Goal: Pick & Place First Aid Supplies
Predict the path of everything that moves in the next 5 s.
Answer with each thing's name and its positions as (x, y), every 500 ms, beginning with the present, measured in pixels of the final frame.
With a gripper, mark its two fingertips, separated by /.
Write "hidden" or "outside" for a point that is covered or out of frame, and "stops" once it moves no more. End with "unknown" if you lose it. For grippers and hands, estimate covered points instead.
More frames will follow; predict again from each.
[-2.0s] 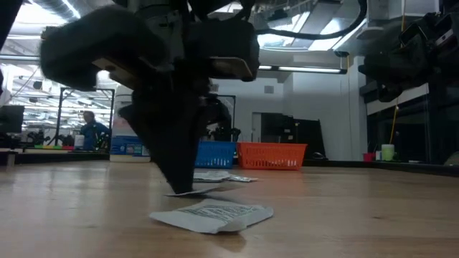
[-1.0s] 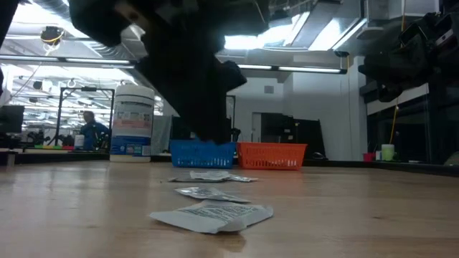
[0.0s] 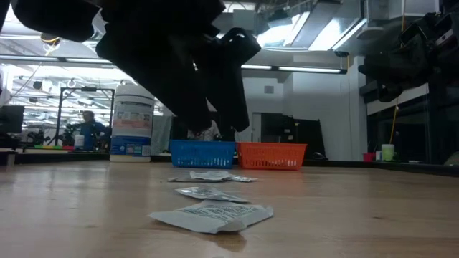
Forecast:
white packet with red print: (212, 194) (212, 194) (192, 182) (172, 170) (205, 108) (269, 36) (286, 40) (260, 75) (234, 102) (215, 117) (196, 133)
white packet with black text: (214, 216) (214, 216) (221, 227) (228, 239) (232, 246) (233, 250) stops
robot's left gripper: (239, 122)/(201, 122) (216, 167)/(174, 176) (201, 209)/(166, 219) (162, 217)/(162, 217) (194, 55)/(194, 55) (251, 34)/(251, 34) (287, 36)/(287, 36) (260, 76)/(260, 76) (215, 113)/(215, 113) (205, 125)/(205, 125) (199, 129)/(199, 129)

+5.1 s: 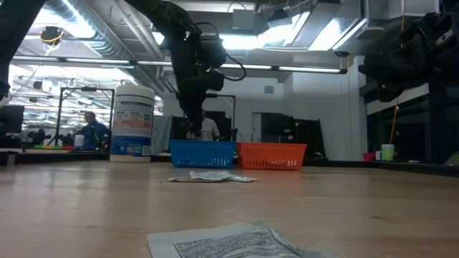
white packet with black text: (233, 250) (233, 250) (233, 250) (233, 250) (233, 250) (233, 250) (233, 250) (233, 250) (237, 246) (256, 231) hidden
robot's left gripper: (198, 130)/(199, 129) (202, 128)/(202, 128) (215, 117)/(211, 117) (213, 101)/(202, 99) (170, 77)/(143, 71) (162, 40)/(120, 26) (202, 26)/outside (305, 131)/(246, 128) (289, 243)/outside outside (333, 3)/outside

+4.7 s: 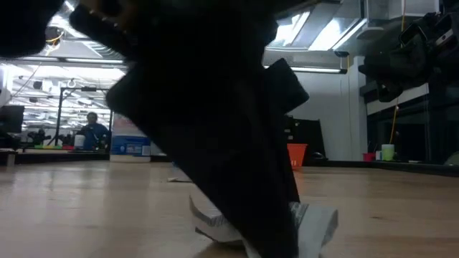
white packet with black text: (264, 226) hidden hidden hidden hidden (272, 111) (266, 123) hidden hidden hidden hidden
robot's left gripper: (259, 253)/(254, 256) outside outside outside (305, 92)/(305, 91) (275, 114)/(275, 114) (267, 122)/(269, 122) (265, 119)/(268, 122) (258, 112)/(261, 114) (258, 109)/(260, 111) (251, 100)/(253, 101)

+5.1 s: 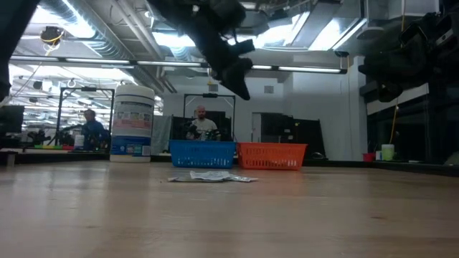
small white packet: (212, 177) (212, 177) (212, 177) (212, 177) (212, 177) (212, 177) (220, 176) hidden hidden hidden (261, 55)
white packet with red print: (196, 179) (196, 179) (196, 179) (196, 179) (196, 179) (198, 179) (207, 178) (200, 181) (188, 183) (184, 184) (184, 184)
white wipe packet: (211, 175) (211, 175) (211, 175) (211, 175) (211, 175) (216, 175) (227, 176) stops
flat silvery white packet: (235, 178) (235, 178) (235, 178) (235, 178) (235, 178) (238, 176) (247, 177) (246, 179) (242, 181) stops
robot's left gripper: (248, 98)/(249, 98) (238, 82)/(238, 82) (208, 82)/(203, 83) (202, 89)/(192, 87) (215, 147)/(205, 150) (216, 178)/(207, 181) (222, 184)/(222, 184) (228, 115)/(228, 115) outside outside (272, 61)/(272, 61)

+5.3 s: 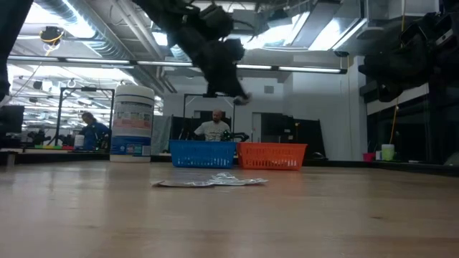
white packet with red print: (184, 184) (184, 184) (184, 184) (184, 184) (184, 184) (184, 184) (184, 184) (184, 184) (183, 185) (180, 186) (209, 121)
robot's left gripper: (247, 98)/(247, 98) (214, 116)/(214, 116) (210, 123)/(212, 123) (216, 117)/(221, 117) (238, 107)/(242, 105) (258, 94)/(260, 91) (213, 92)/(205, 85) (171, 151)/(158, 152) (172, 184)/(166, 188) (165, 187)/(165, 187) (190, 119)/(190, 119)

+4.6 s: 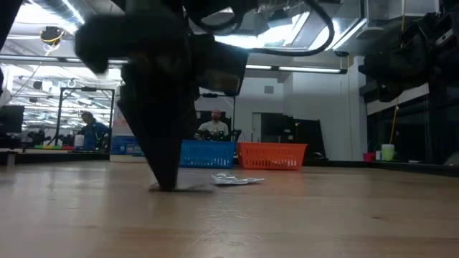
white packet with red print: (179, 186) (217, 105) (229, 99) (241, 92) (232, 98) (211, 113) hidden hidden hidden hidden hidden
robot's left gripper: (166, 183)/(165, 183) (202, 104)/(202, 104) (234, 68)/(234, 68) (244, 84)/(244, 84) (230, 100)/(230, 100) (203, 118)/(203, 118) (201, 119)/(203, 117) (220, 110)/(219, 107) (230, 98)/(221, 96) (233, 145)/(220, 148) (226, 181)/(213, 184)

